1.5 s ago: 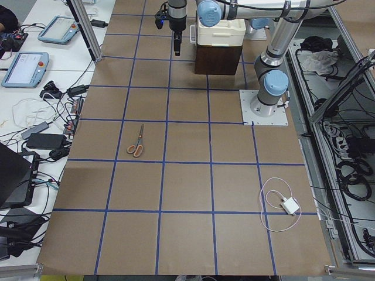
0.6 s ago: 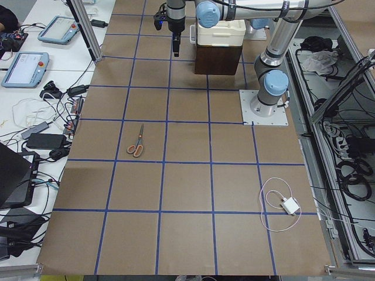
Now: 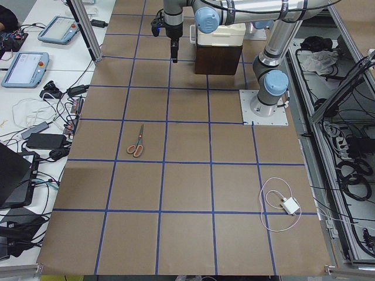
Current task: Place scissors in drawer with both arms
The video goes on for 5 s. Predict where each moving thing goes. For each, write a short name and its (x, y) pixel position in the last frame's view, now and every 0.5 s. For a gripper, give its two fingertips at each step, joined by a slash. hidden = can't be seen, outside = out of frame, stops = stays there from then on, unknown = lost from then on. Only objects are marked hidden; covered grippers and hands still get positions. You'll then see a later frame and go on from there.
robot's left gripper: (175, 63)/(176, 51) (170, 79)/(174, 66) (159, 100)/(170, 88) (150, 114)/(166, 106) (143, 124)/(161, 121) (137, 130)/(155, 131) (134, 134)/(150, 137) (134, 137)/(150, 140) (133, 139)/(149, 142) stops
robot's right gripper: (174, 13)/(167, 6) (179, 21)/(169, 16) (183, 27)/(170, 26) (185, 30)/(172, 32) (186, 32)/(173, 35) (190, 32)/(177, 35) (191, 32)/(179, 36) (192, 34)/(180, 38) (192, 35)/(180, 39) (192, 36)/(179, 40) (189, 38)/(176, 41)

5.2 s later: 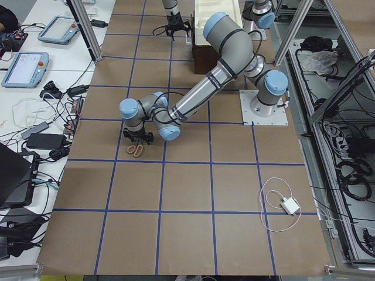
orange-handled scissors: (137, 144) (135, 142) (136, 137) (140, 124) (144, 120) (148, 118) stops
wooden drawer with white handle: (207, 38) (204, 38) (201, 38) (197, 38) (196, 38) (195, 38) (192, 38) (189, 38) (184, 38) stops
robot's left gripper: (134, 141)/(149, 144) (135, 140)/(144, 142) (135, 133)/(140, 134) (141, 121)/(146, 122) (148, 113)/(154, 114) stops
robot's right gripper: (187, 38)/(174, 42) (184, 39)/(171, 42) (182, 39)/(169, 41) (177, 36)/(164, 38) (175, 37)/(162, 39) (175, 39)/(162, 41) (174, 40)/(161, 42) (169, 41)/(156, 42) (165, 41)/(152, 42) stops

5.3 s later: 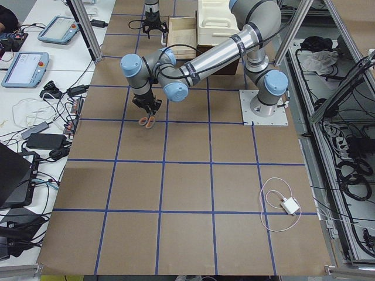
orange-handled scissors: (149, 117) (148, 115) (148, 108) (150, 88) (154, 67) (162, 50) (170, 43) (176, 39) (181, 39) (182, 42) (182, 44)
robot's left gripper: (150, 112)/(155, 113) (149, 111)/(155, 112) (149, 106)/(154, 107) (149, 87)/(154, 87) (154, 63)/(159, 63) (163, 46)/(168, 46) (171, 40)/(176, 40) (177, 36)/(182, 37) (181, 38)/(185, 38) (180, 38)/(186, 39) (175, 32)/(187, 32)
robot's right gripper: (163, 40)/(150, 40) (163, 39)/(150, 39) (164, 30)/(151, 30) (167, 11)/(154, 8) outside outside outside outside stops

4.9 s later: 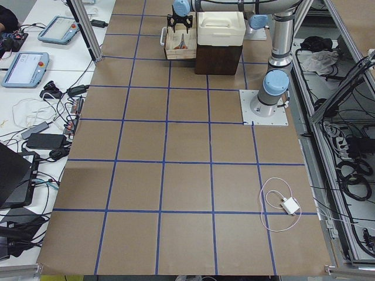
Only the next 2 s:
robot's left gripper: (175, 34)/(187, 34) (169, 30)/(180, 26) (160, 37)/(169, 28) (167, 50)/(170, 38) (173, 53)/(174, 42)

